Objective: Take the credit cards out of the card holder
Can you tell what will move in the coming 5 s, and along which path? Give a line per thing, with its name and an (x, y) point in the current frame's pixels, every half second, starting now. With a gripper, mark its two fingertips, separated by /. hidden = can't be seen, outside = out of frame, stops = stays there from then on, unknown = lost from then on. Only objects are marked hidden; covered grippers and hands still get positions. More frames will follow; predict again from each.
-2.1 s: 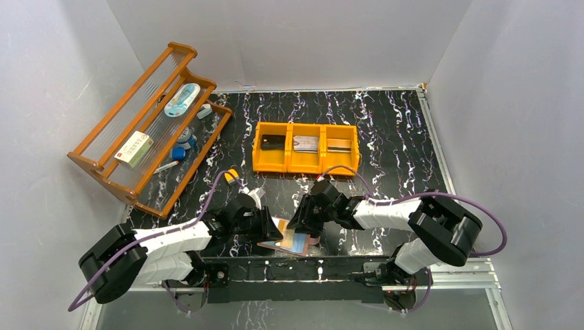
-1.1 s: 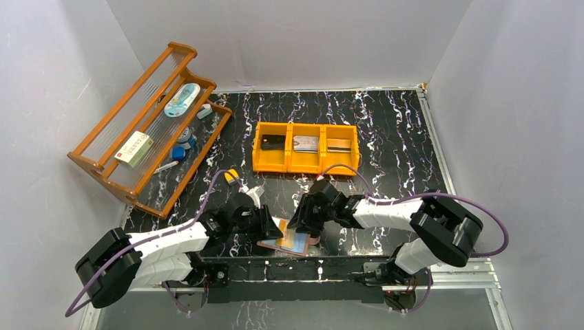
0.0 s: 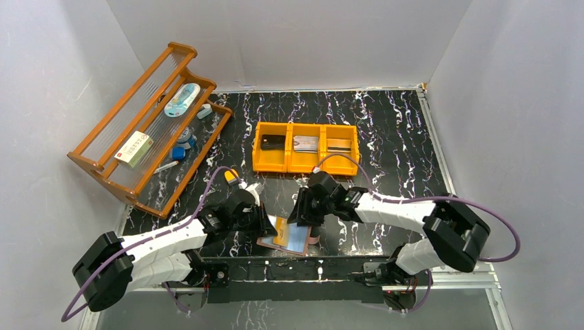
orange credit card: (281, 232) (281, 232) (280, 231) (275, 228) (264, 214) (259, 196) (265, 195) (271, 196) (278, 199) (283, 199) (318, 179)
robot's left gripper: (276, 232)/(277, 232) (276, 233)/(278, 233) (280, 236)/(282, 236) (272, 231)/(273, 231) (266, 218)/(267, 218) (261, 203)/(261, 202) (265, 199)/(266, 199) (273, 203)/(274, 202) (277, 204)/(277, 204) (265, 199)/(277, 195) (225, 194)/(251, 191)
robot's right gripper: (288, 221)/(297, 224) (281, 229)/(290, 232) (283, 229)/(290, 233) (283, 223)/(296, 229) (294, 211)/(306, 215) (302, 206)/(314, 210) (298, 197)/(305, 201) (283, 199)/(285, 201) (277, 199)/(278, 200) (288, 196)/(288, 196) (326, 179)/(326, 179)

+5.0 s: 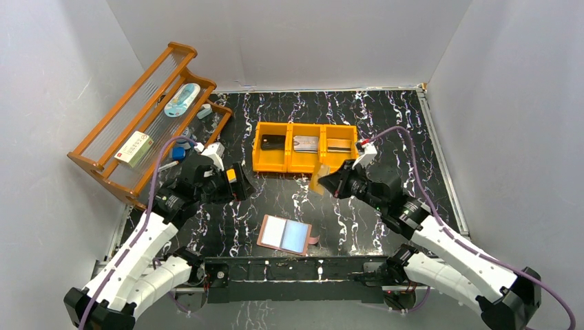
orange credit card: (318, 179) (334, 177) hidden hidden hidden hidden hidden hidden hidden hidden (339, 145)
robot's left gripper: (231, 193)/(255, 189) (209, 184)/(237, 182) (206, 182)/(234, 180) (207, 183)/(235, 182) (206, 183)/(235, 182) (206, 183)/(235, 182) (207, 184)/(235, 183) (207, 184)/(236, 184) (207, 184)/(236, 184) (202, 185)/(231, 183) (198, 186)/(227, 183)
robot's right gripper: (319, 179)/(319, 179) (337, 173)/(337, 173) (347, 150)/(347, 150) (344, 145)/(344, 145) (344, 143)/(344, 143) (342, 137)/(342, 137) (339, 144)/(341, 141) (340, 149)/(343, 141) (331, 139)/(341, 127) (285, 198)/(304, 197) (282, 228)/(306, 229)

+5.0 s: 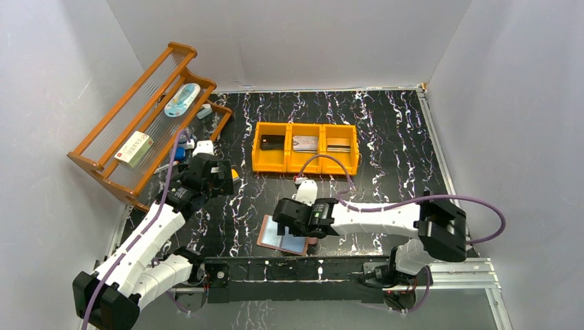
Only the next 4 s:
robot's left gripper: (198, 186)/(227, 183) (198, 187)/(227, 183) (199, 187)/(228, 184) (239, 209)/(260, 204) (266, 224)/(281, 220) (274, 226)/(280, 225) (279, 223)/(281, 222) (255, 217)/(273, 214) (213, 184)/(243, 179)
robot's right gripper: (283, 228)/(307, 228) (284, 233)/(307, 234) (291, 231)/(305, 231) (300, 223)/(314, 221) (292, 221)/(305, 220) (289, 220)/(301, 220) (284, 220)/(297, 221) (298, 212)/(319, 213) (324, 168)/(352, 170)

